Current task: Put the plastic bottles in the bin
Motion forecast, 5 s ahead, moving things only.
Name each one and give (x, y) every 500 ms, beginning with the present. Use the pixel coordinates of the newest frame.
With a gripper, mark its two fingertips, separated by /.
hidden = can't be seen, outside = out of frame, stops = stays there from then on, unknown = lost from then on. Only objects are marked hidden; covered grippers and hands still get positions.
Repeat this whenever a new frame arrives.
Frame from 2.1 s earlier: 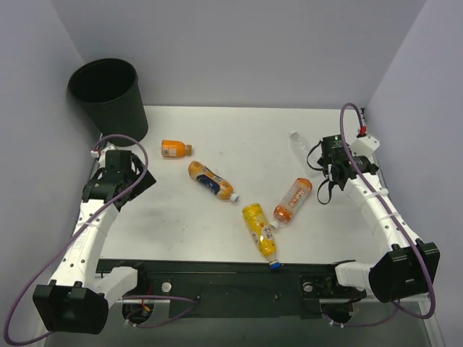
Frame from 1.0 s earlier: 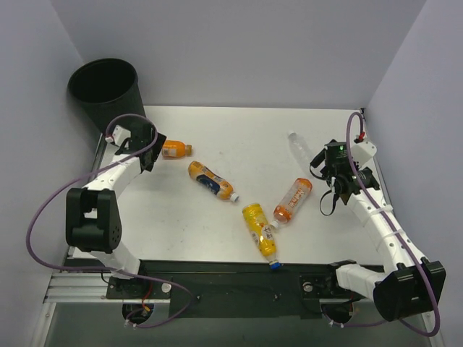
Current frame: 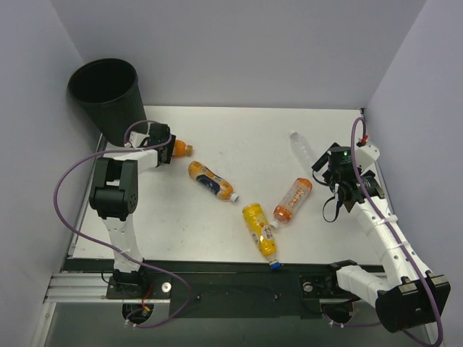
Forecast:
small orange bottle: (176, 148) (154, 104) (120, 65) (103, 72) hidden hidden hidden hidden hidden hidden hidden
orange bottle with blue label: (213, 181) (213, 181) (213, 181) (213, 181) (213, 181) (213, 181) (213, 182) (210, 173) (166, 119) (112, 75) (82, 67)
robot's left gripper: (169, 154)/(172, 140) (157, 113)/(164, 98) (88, 63)/(99, 46) (83, 78)/(96, 57) (122, 80)/(142, 65) (179, 181)/(199, 169) (188, 185)/(205, 170) (198, 180)/(209, 171) (162, 106)/(172, 100) (92, 52)/(106, 45) (69, 60)/(82, 52)
robot's right gripper: (322, 165)/(345, 183) (320, 166)/(343, 184) (316, 166)/(340, 183) (314, 167)/(337, 184) (307, 166)/(331, 182) (300, 167)/(324, 181) (297, 167)/(321, 182) (296, 167)/(319, 183) (295, 168)/(318, 183) (298, 167)/(321, 183) (300, 164)/(322, 180)

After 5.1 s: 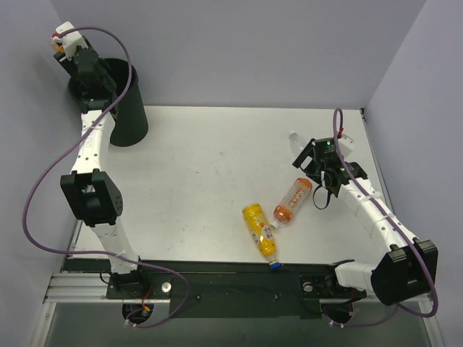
orange bottle with blue label: (79, 66) hidden (105, 102) (105, 102) (105, 102) (105, 102) (105, 102) (105, 102) hidden hidden hidden
yellow bottle with blue cap: (261, 233) (261, 233) (261, 233) (261, 233) (262, 233) (257, 226) (225, 187) (168, 127) (115, 85) (77, 60) (99, 82)
robot's left gripper: (67, 59)/(81, 50) (80, 62)/(103, 48) (190, 134)/(213, 129) (228, 208)/(251, 207) (242, 217)/(265, 216) (246, 213)/(266, 213) (209, 177)/(230, 174) (137, 108)/(162, 102) (65, 50)/(93, 39) (50, 49)/(71, 36) (65, 62)/(88, 48)
robot's right gripper: (299, 163)/(321, 179) (295, 164)/(318, 179) (300, 166)/(323, 182) (297, 188)/(321, 202) (301, 181)/(325, 195) (300, 182)/(325, 196) (298, 183)/(323, 196) (295, 192)/(319, 205) (290, 184)/(314, 196) stops

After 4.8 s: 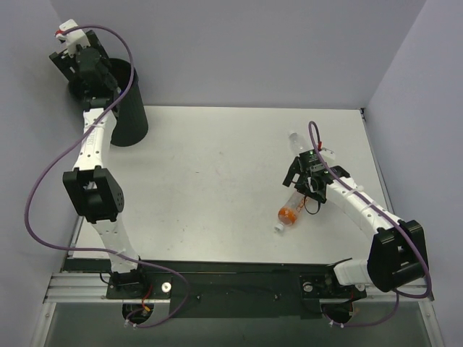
yellow bottle with blue cap: (99, 82) hidden (122, 97) (122, 97) (122, 97) (122, 97) (122, 97) (122, 97) hidden hidden (122, 97)
tall orange bottle with white cap: (295, 205) (295, 205) (295, 205) (269, 202) (243, 203) (239, 202) (238, 202) (221, 172) (173, 92) (125, 65) (110, 73)
robot's left gripper: (62, 59)/(85, 45) (114, 69)/(143, 61) (169, 148)/(193, 144) (188, 170)/(209, 163) (216, 183)/(231, 172) (228, 188)/(238, 176) (230, 190)/(238, 182) (219, 176)/(229, 168) (150, 70)/(166, 64) (96, 47)/(117, 42) (56, 31)/(77, 22)
robot's right gripper: (289, 185)/(313, 196) (291, 189)/(315, 201) (286, 200)/(307, 212) (258, 205)/(271, 207) (236, 208)/(248, 207) (232, 208)/(243, 207) (230, 208)/(243, 208) (233, 198)/(255, 197) (275, 164)/(299, 168) (282, 175)/(305, 181) (277, 178)/(300, 185)

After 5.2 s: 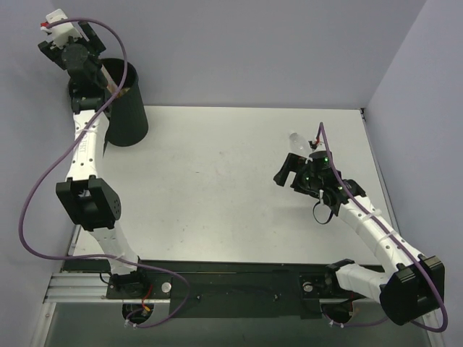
tall orange bottle with white cap: (106, 78) (101, 102) (101, 102) (101, 102) (101, 102) (101, 102) (101, 102) (101, 102) (101, 102) (101, 102) hidden
clear plastic bottle: (305, 154) (305, 154) hidden (305, 154) (303, 154) (302, 154) (282, 160) (235, 175) (221, 181) (215, 177) (179, 130)
robot's left gripper: (58, 43)/(83, 30) (104, 77)/(131, 66) (164, 170)/(189, 167) (158, 200)/(181, 195) (153, 208)/(177, 202) (167, 186)/(191, 181) (180, 170)/(202, 162) (198, 165)/(214, 154) (203, 171)/(217, 161) (212, 171)/(219, 166) (189, 118)/(193, 116)
robot's right gripper: (275, 178)/(298, 185) (270, 161)/(292, 170) (279, 142)/(305, 150) (295, 151)/(321, 149) (297, 156)/(321, 155) (291, 166)/(310, 168) (286, 172)/(298, 175) (230, 197)/(240, 197) (215, 203)/(225, 203) (212, 205)/(225, 205) (230, 182)/(256, 176)

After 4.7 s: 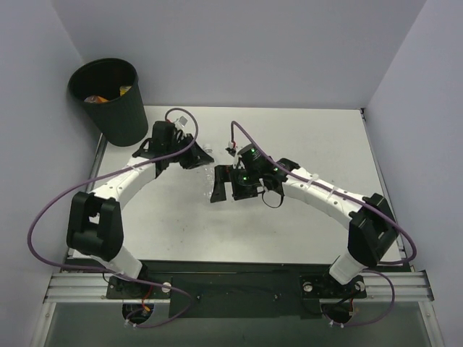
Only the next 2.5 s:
clear plastic bottle: (209, 173) (149, 88) (105, 62) (110, 89) hidden (111, 96)
robot's left gripper: (210, 161)/(212, 159) (146, 63)/(150, 60) (79, 41)/(86, 37) (68, 53)/(87, 38) (127, 100)/(147, 89) (166, 159)/(189, 158)
robot's right gripper: (211, 200)/(233, 198) (247, 171)/(275, 165) (254, 176)/(281, 171) (255, 176)/(281, 171) (254, 171)/(281, 169) (270, 177)/(298, 178)

